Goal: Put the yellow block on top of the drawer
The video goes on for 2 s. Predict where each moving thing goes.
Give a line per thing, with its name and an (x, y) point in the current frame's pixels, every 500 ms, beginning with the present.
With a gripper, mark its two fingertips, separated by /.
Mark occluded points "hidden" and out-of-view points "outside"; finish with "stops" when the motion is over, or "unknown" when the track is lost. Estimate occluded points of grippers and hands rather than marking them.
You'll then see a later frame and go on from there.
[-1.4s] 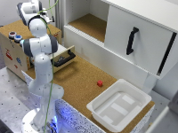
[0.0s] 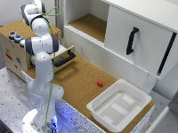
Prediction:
gripper: (44, 31)/(42, 29) (46, 29)/(42, 27) (45, 27)/(38, 24) (46, 25)/(36, 24) (46, 25)/(37, 27)

